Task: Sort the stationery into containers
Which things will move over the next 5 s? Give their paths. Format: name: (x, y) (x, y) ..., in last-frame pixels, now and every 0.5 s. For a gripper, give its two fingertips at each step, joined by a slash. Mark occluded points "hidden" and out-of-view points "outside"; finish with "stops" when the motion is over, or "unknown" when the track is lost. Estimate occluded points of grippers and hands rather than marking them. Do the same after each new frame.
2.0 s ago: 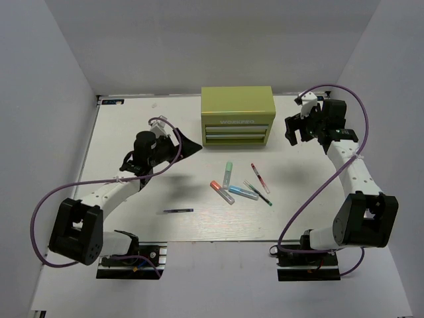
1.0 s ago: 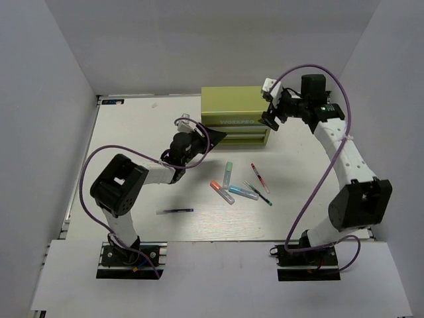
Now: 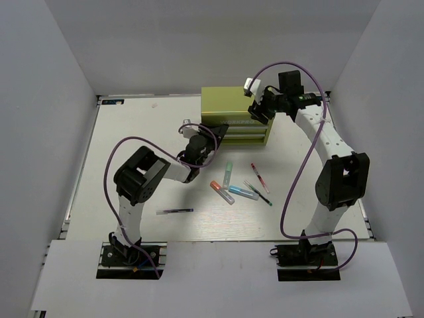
robot's left gripper: (223, 131)/(226, 125) (224, 130)/(226, 124) (224, 131)/(225, 124) (224, 129)/(225, 123) (225, 125)/(225, 123) (226, 127)/(226, 125) (226, 130)/(226, 129) (226, 137)/(226, 136) (228, 145)/(228, 144) (223, 160)/(228, 153) (210, 166)/(214, 158)
robot's right gripper: (251, 117)/(256, 104) (252, 117)/(257, 104) (252, 117)/(257, 104) (252, 117)/(257, 104) (253, 116)/(257, 105) (252, 117)/(257, 104) (253, 116)/(257, 104) (253, 116)/(257, 104) (253, 116)/(258, 104) (252, 119)/(259, 102) (259, 139)/(263, 124)

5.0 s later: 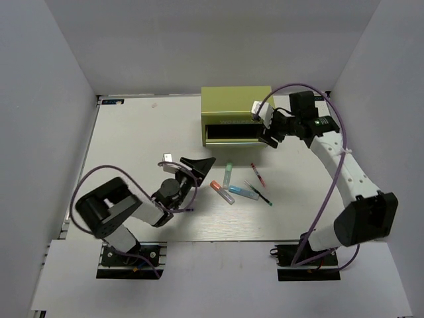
blue highlighter: (243, 193) (243, 193) (243, 193) (243, 193) (247, 199) hidden (245, 141) (242, 138) stops
robot's left gripper: (210, 166)/(214, 158) (202, 156)/(213, 151) (184, 179)/(204, 171) (179, 182)/(198, 174) (185, 185)/(204, 177) (198, 185)/(214, 172) (204, 186)/(218, 171) (208, 187)/(222, 173) (209, 192)/(220, 182) (214, 191)/(223, 184) (210, 199)/(216, 195)
robot's right gripper: (259, 139)/(263, 124) (254, 172)/(254, 164) (243, 196)/(243, 183) (237, 195)/(238, 185) (242, 200)/(242, 196) (233, 148)/(234, 143) (234, 131)/(234, 126) (233, 131)/(234, 120) (237, 128)/(239, 122) (244, 138)/(247, 132) (246, 138)/(249, 132)

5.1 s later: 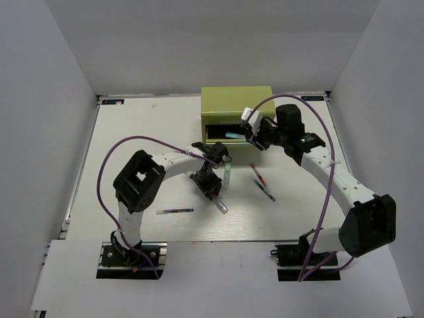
orange highlighter: (217, 201) (221, 182) (235, 142) (240, 132) (238, 131) (236, 129) stops
robot's left gripper: (211, 199)/(215, 196) (213, 177)/(218, 173) (227, 137)/(231, 132) (227, 122)/(230, 117) (225, 126)/(231, 118) (227, 128)/(236, 117) (196, 157)/(213, 147) (168, 186)/(184, 173) (161, 193)/(177, 179) (157, 195)/(173, 180) (158, 193)/(173, 178)
robot's right gripper: (246, 139)/(249, 133) (250, 143)/(254, 136) (257, 144)/(259, 140) (265, 146)/(267, 143) (264, 148)/(269, 142) (260, 152)/(266, 144) (252, 180)/(249, 166) (239, 184)/(229, 175) (231, 181)/(221, 174) (230, 182)/(222, 178) (233, 189)/(228, 186)

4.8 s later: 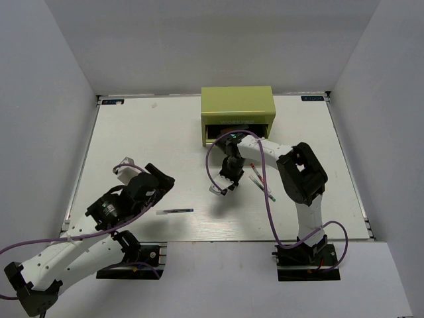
robot's left gripper: (156, 194)/(172, 179) (160, 194)/(173, 179) (162, 198)/(175, 182) (162, 201)/(176, 184) (163, 201)/(176, 185) (166, 201)/(179, 184) (187, 183)/(201, 170) (211, 160)/(220, 152) (225, 147)/(230, 139) (222, 139)/(227, 130) (224, 138)/(227, 130)
robot's right gripper: (231, 185)/(226, 183) (223, 180)/(220, 176) (219, 136)/(219, 131) (229, 131)/(231, 122) (228, 142)/(228, 142) (233, 149)/(233, 149) (237, 133)/(237, 133) (241, 129)/(242, 125) (240, 119)/(248, 104) (241, 118)/(250, 104) (243, 118)/(252, 104)

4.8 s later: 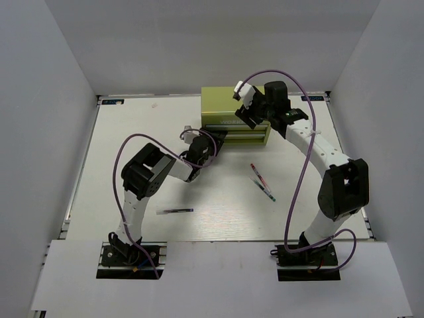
red pen: (260, 178) (260, 178) (260, 178) (260, 178) (260, 178) (260, 178) (260, 178) (260, 177) (257, 169) (249, 151) (248, 146)
robot's left gripper: (222, 140)/(226, 131) (227, 134)/(227, 131) (226, 140)/(227, 137) (225, 154)/(225, 148) (216, 159)/(217, 150) (203, 157)/(205, 153) (177, 191)/(189, 175) (169, 209)/(180, 189) (173, 216)/(183, 196) (175, 221)/(183, 204) (176, 221)/(184, 205)
robot's right gripper: (242, 118)/(251, 104) (242, 117)/(251, 103) (242, 117)/(251, 103) (242, 117)/(250, 103) (251, 134)/(261, 118) (258, 166)/(259, 166) (259, 178)/(262, 175) (261, 179)/(265, 175) (260, 181)/(260, 181) (249, 145)/(249, 145) (242, 142)/(243, 135)

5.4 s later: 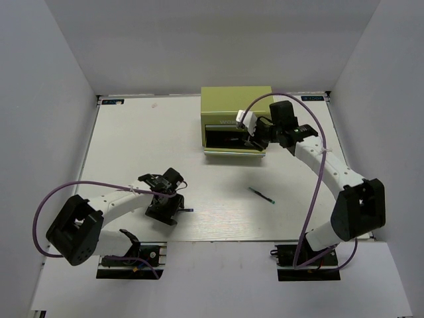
dark blue pen: (175, 211) (175, 211) (175, 209) (184, 192) (205, 161) (217, 148) (222, 148) (226, 148) stops
robot's left gripper: (175, 223)/(182, 208) (176, 221)/(181, 209) (179, 215)/(180, 213) (186, 197)/(186, 196) (211, 161)/(212, 159) (230, 142)/(230, 140) (230, 146)/(235, 134) (213, 155)/(222, 145) (186, 166)/(200, 156) (175, 176)/(190, 165) (174, 177)/(189, 166)
robot's right gripper: (245, 143)/(248, 135) (248, 153)/(252, 143) (251, 156)/(256, 145) (250, 162)/(259, 143) (260, 152)/(261, 150) (265, 154)/(267, 152) (261, 164)/(269, 153) (259, 191)/(263, 178) (257, 194)/(262, 182) (254, 190)/(256, 186) (254, 188)/(254, 188)

